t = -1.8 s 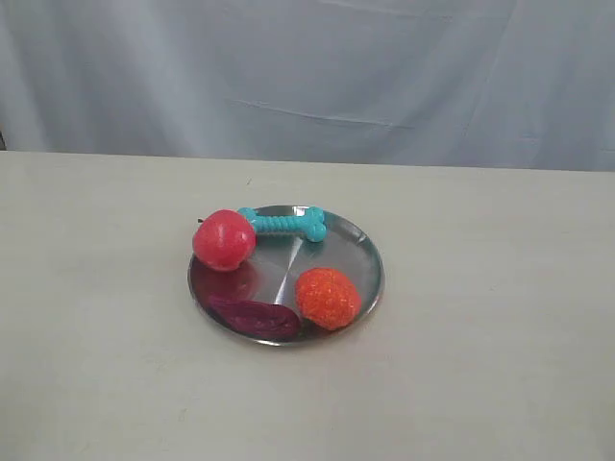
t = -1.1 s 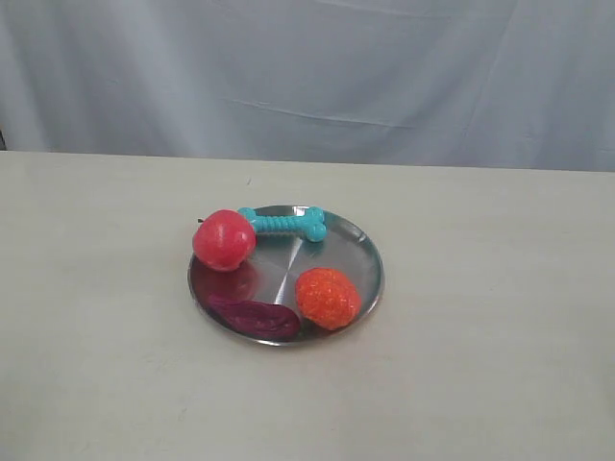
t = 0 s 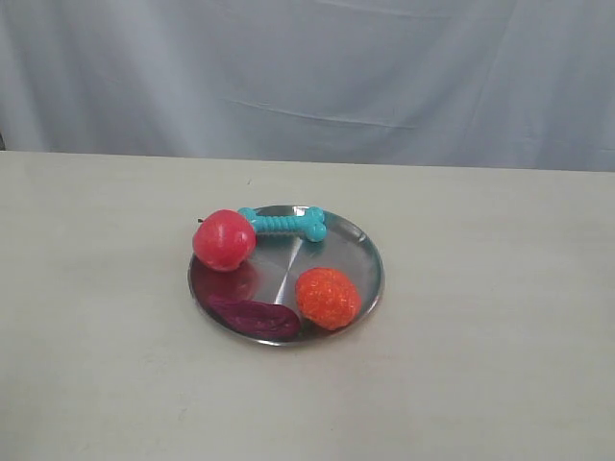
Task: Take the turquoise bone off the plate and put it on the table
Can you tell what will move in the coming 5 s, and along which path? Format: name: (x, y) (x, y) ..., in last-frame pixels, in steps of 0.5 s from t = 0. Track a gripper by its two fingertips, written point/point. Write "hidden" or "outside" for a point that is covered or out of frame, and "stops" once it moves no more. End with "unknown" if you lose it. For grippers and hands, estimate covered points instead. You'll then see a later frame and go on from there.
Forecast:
turquoise toy bone: (283, 224) (283, 224) (283, 224) (283, 224) (283, 223) (283, 221) (284, 220) (281, 197) (315, 115) (411, 17) (471, 147)
red apple: (224, 240) (224, 240) (224, 240) (224, 240) (224, 239) (223, 236) (223, 234) (218, 234) (221, 230) (250, 211) (300, 205)
bumpy orange fruit: (328, 299) (328, 299) (328, 299) (328, 299) (326, 298) (323, 296) (320, 295) (312, 296) (305, 298) stops
purple sweet potato: (256, 317) (256, 317) (256, 317) (256, 317) (254, 316) (252, 313) (249, 310) (241, 308) (234, 306) stops
robot's right gripper: outside (565, 35)/(565, 35) (429, 105)/(429, 105) (335, 171)/(353, 149) (283, 206)/(297, 179) (281, 225)/(295, 200) (282, 227)/(294, 205) (283, 222)/(291, 209) (295, 97)/(310, 87) (406, 16)/(431, 10) (458, 144)/(482, 139)

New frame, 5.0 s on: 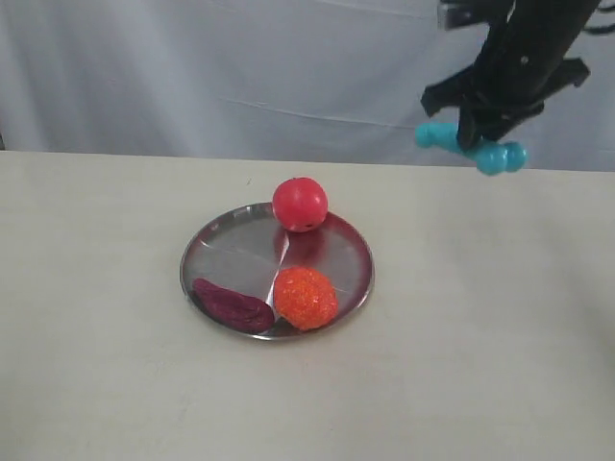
turquoise toy bone: (471, 147) (446, 272) (444, 275) stops
red apple: (300, 205) (284, 203) (261, 214) (246, 221) (263, 211) (276, 204) (275, 204) stops
robot's right gripper: (458, 144)/(482, 139) (437, 266)/(458, 263) (432, 277)/(452, 273) (446, 196)/(477, 191) outside outside outside outside outside outside outside

